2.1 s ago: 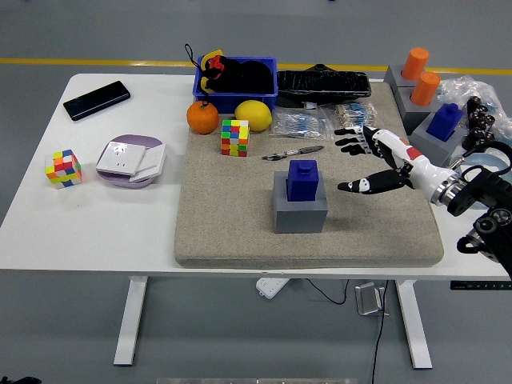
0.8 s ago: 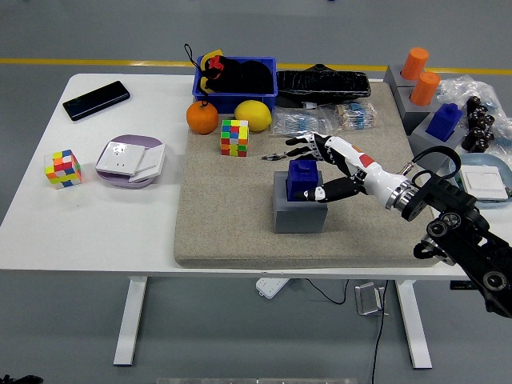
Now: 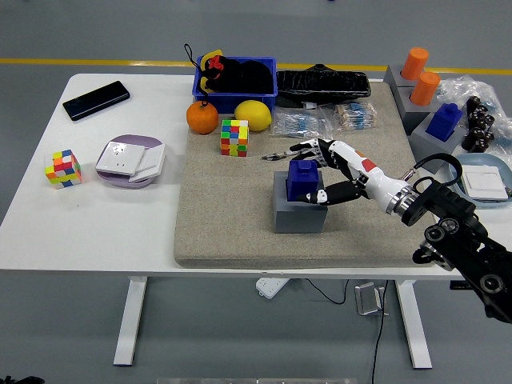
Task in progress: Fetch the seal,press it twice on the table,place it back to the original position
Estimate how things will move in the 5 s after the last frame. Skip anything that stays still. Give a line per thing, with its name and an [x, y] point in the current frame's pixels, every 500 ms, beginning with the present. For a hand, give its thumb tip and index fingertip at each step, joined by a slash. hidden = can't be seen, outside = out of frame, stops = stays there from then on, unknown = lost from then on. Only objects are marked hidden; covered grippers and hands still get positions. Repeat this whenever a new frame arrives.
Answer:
blue block seal: [302, 181] [302, 182] [303, 182] [304, 181] [325, 172] [360, 159] [370, 197] [371, 201] [357, 170] [326, 170] [308, 176]
right robot hand: [297, 198]/[290, 149] [298, 196]/[291, 153] [298, 194]/[294, 158] [298, 192]/[293, 157] [319, 183]/[315, 148] [354, 170]/[352, 134] [363, 204]/[362, 173] [366, 209]/[365, 180] [352, 181]/[351, 147] [322, 182]/[315, 148] [305, 187]/[298, 154]

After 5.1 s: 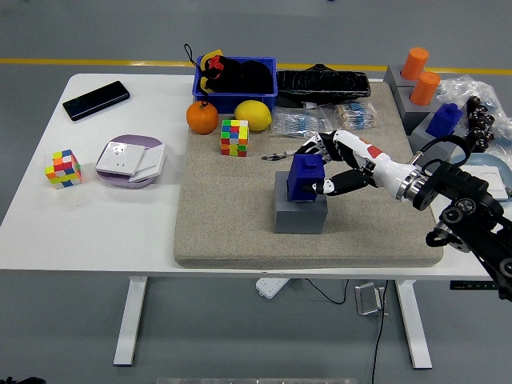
right robot hand: [302, 188]/[295, 154] [298, 190]/[290, 157] [296, 190]/[288, 157] [298, 188]/[288, 156] [297, 189]/[288, 157] [300, 190]/[290, 158] [298, 190]/[288, 159] [293, 190]/[284, 159] [293, 191]/[285, 160] [296, 191]/[288, 158] [299, 191]/[288, 152]

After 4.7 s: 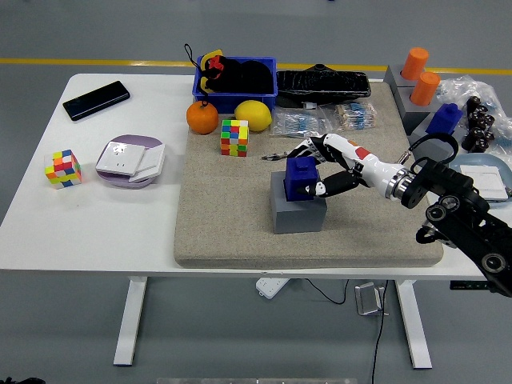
right robot hand: [297, 190]/[287, 157] [300, 192]/[289, 148] [320, 186]/[316, 137] [399, 177]/[408, 143] [480, 168]/[503, 143] outside outside outside outside outside outside

